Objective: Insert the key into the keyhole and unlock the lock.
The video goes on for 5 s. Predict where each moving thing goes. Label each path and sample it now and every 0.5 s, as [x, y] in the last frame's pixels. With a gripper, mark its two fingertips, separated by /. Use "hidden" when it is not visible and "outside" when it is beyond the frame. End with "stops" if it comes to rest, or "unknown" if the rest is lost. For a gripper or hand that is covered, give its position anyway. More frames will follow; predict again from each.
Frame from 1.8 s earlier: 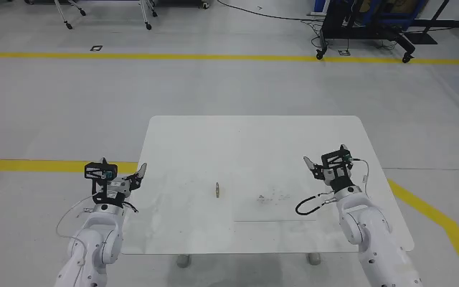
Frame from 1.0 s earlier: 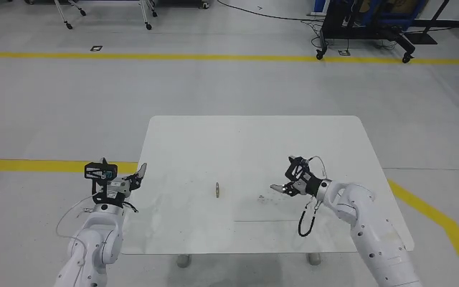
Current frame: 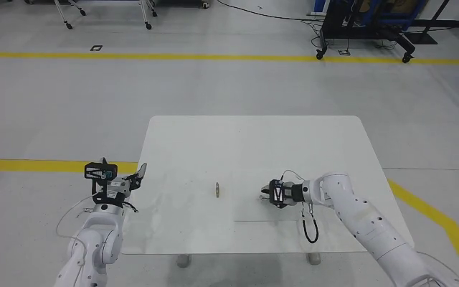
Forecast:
small metal key: [263, 197] [265, 190] [268, 182] [270, 175] [270, 166] [268, 165] [257, 167] [247, 164] [243, 166] stops
robot's left gripper: [104, 160]/[150, 165] [104, 160]/[150, 165] [104, 160]/[150, 165] [104, 160]/[150, 165] [112, 157]/[157, 163] [134, 149]/[171, 155] [196, 154]/[208, 170] [221, 156]/[218, 165] [235, 164]/[232, 175] [240, 167]/[239, 173] [240, 167]/[241, 170]
robot's right gripper: [262, 202]/[262, 192] [259, 196]/[259, 195] [259, 190]/[259, 190] [274, 172]/[274, 171] [273, 170]/[273, 170] [271, 161]/[271, 160] [257, 168]/[257, 168] [249, 161]/[249, 161] [243, 164]/[242, 164] stops

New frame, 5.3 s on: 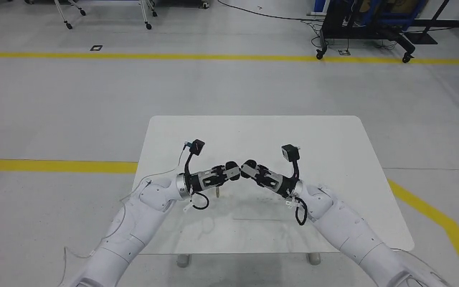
small metal key: [240, 168] [238, 166] [239, 176] [240, 186] [241, 194] [245, 190] [255, 183] stops
robot's left gripper: [241, 169]/[241, 169] [236, 166]/[236, 166] [239, 186]/[239, 187] [240, 193]/[240, 193] [240, 195]/[240, 195] [231, 178]/[234, 188] [219, 169]/[230, 189] [193, 185]/[222, 209] [207, 181]/[229, 197] [215, 183]/[226, 190] [221, 187]/[221, 188]
robot's right gripper: [241, 166]/[241, 166] [247, 175]/[243, 162] [246, 204]/[249, 180] [242, 196]/[243, 189] [240, 196]/[240, 196] [247, 192]/[247, 192] [257, 185]/[257, 185] stops

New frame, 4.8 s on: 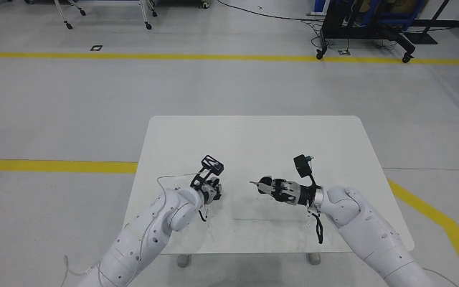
small metal key: [255, 183] [255, 183] [255, 183] [255, 183] [246, 180] [242, 174] [244, 169] [247, 167] [250, 169] [253, 169] [255, 167]
brass padlock: [217, 190] [218, 191] [218, 194] [221, 188] [222, 184] [222, 184] [221, 172] [228, 166] [235, 161] [240, 154] [243, 154]
robot's left gripper: [220, 185]/[221, 186] [220, 188]/[222, 189] [219, 190]/[219, 190] [222, 182]/[222, 183] [220, 177]/[221, 177] [225, 175]/[225, 175] [228, 160]/[228, 160] [233, 166]/[233, 166] [243, 158]/[243, 157] [243, 147]/[243, 147] [250, 152]/[250, 151]
robot's right gripper: [257, 185]/[257, 185] [257, 185]/[257, 185] [257, 185]/[257, 185] [257, 185]/[257, 185] [247, 186]/[247, 186] [244, 179]/[244, 178] [246, 169]/[246, 169] [242, 167]/[242, 167] [253, 177]/[253, 177] [253, 172]/[253, 172] [256, 169]/[256, 169]

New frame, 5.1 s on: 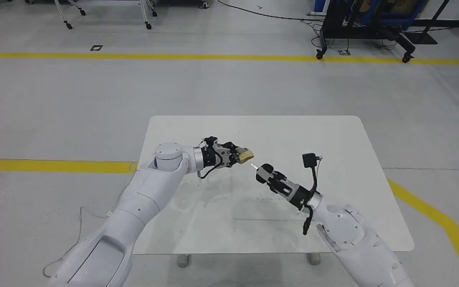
small metal key: [255, 167] [257, 171] [253, 168] [252, 166] [253, 164] [253, 161] [254, 158] stops
robot's right gripper: [256, 169]/[256, 169] [257, 172]/[257, 172] [253, 169]/[253, 169] [254, 163]/[254, 164] [253, 164]/[253, 165] [252, 163]/[252, 163] [257, 149]/[255, 175] [268, 146]/[254, 173] [256, 156]/[255, 157] [255, 153]/[251, 160] [257, 155]/[257, 155]

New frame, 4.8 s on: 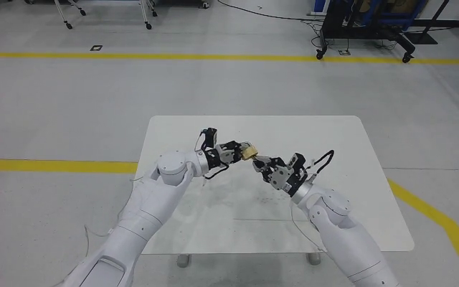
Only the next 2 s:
small metal key: [253, 158] [258, 157] [259, 157] [259, 178] [263, 207]
brass padlock: [248, 151] [251, 148] [251, 149] [253, 169] [259, 196]
robot's left gripper: [253, 146]/[253, 146] [252, 140]/[252, 140] [250, 141]/[250, 140] [256, 165]/[257, 165] [256, 190]/[266, 186]
robot's right gripper: [255, 155]/[254, 156] [258, 156]/[258, 156] [267, 149]/[260, 159] [334, 132]/[303, 156] [332, 133]/[301, 156]

